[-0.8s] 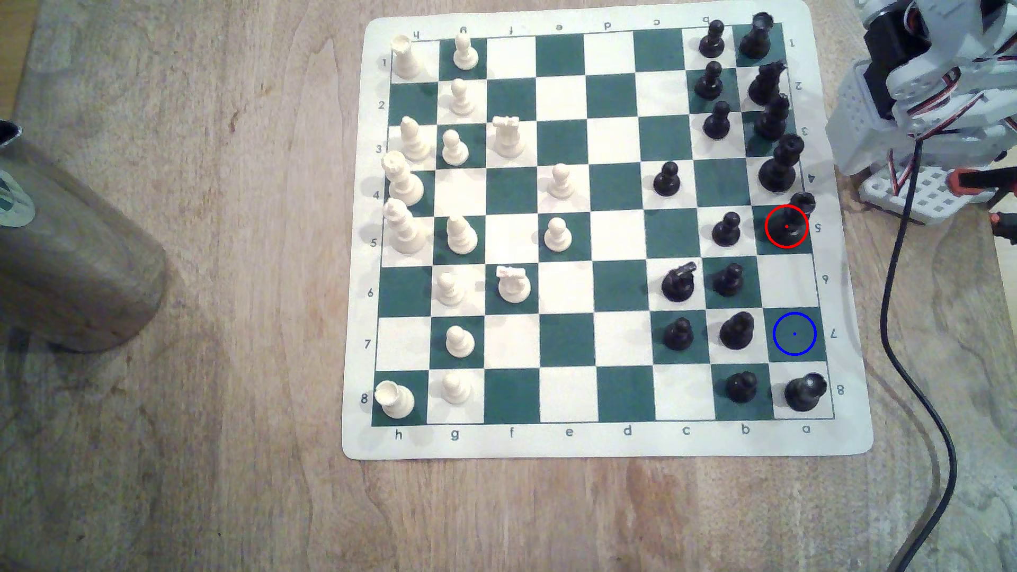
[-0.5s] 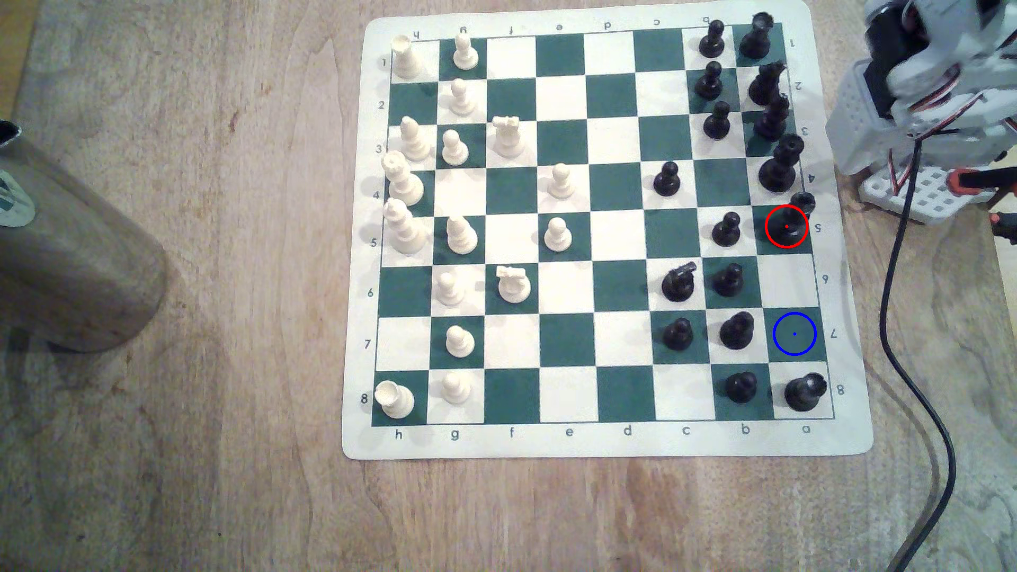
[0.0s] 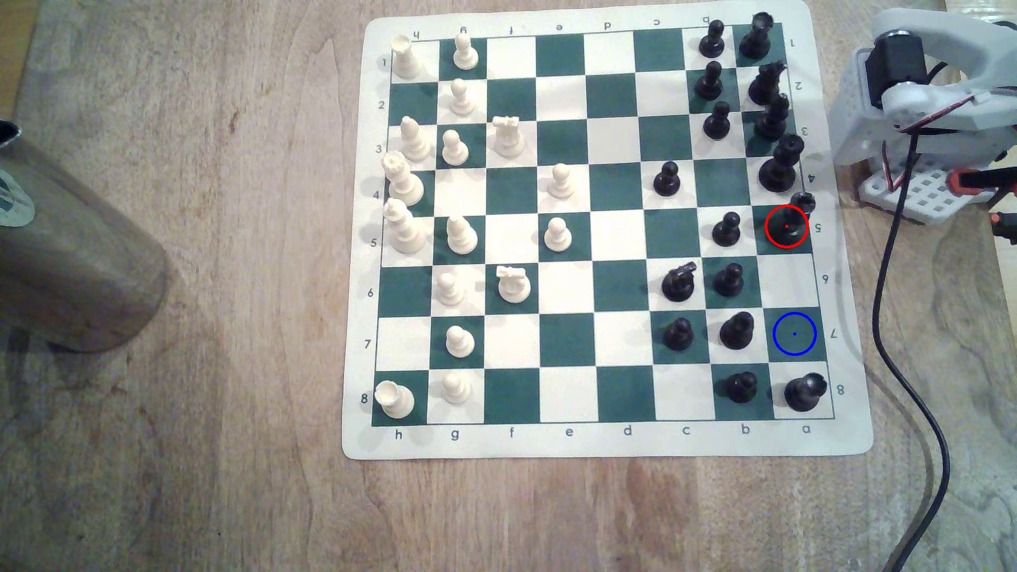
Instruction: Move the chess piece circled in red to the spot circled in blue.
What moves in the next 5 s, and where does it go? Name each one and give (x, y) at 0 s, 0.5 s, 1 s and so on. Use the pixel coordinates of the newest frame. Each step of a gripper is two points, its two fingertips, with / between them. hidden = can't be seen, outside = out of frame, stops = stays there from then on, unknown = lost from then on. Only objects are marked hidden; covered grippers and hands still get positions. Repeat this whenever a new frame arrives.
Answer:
black chess king: (790, 221) (790, 221) (790, 221) (790, 221) (790, 221) (790, 221) (790, 221) (790, 221) (790, 221) (790, 221) (794, 259)
gripper: outside outside (801, 162)/(773, 133) (800, 196)/(776, 174) (828, 193)/(804, 175) (826, 198)/(807, 183) (813, 211)/(792, 194) (803, 222)/(785, 207) (801, 226)/(785, 213) (808, 220)/(799, 214) (806, 206)/(797, 198)

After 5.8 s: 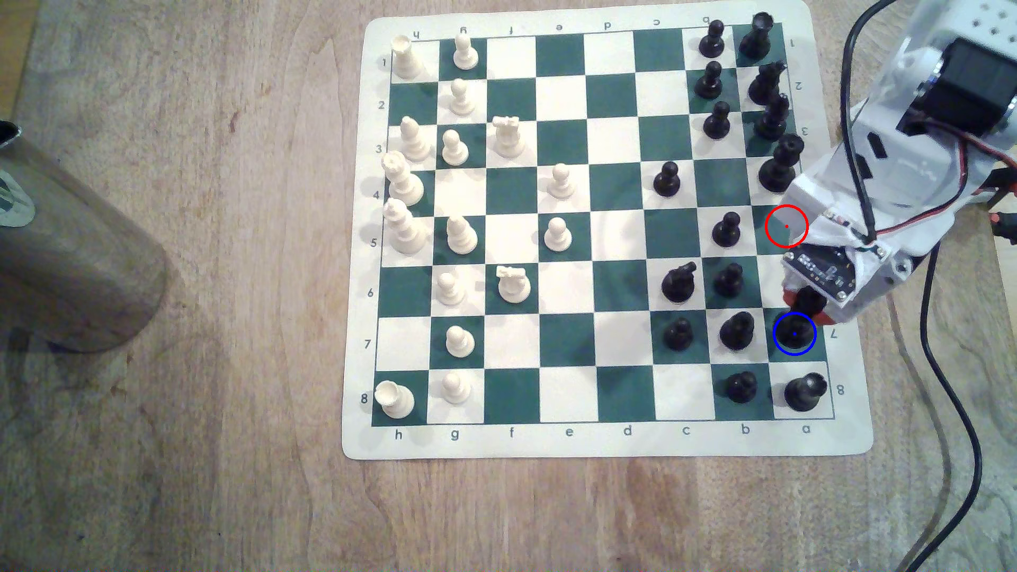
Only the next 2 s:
gripper: (815, 327)/(804, 320) (822, 338)/(811, 333) (818, 342)/(807, 337) (815, 347)/(805, 341) (809, 341)/(797, 334)

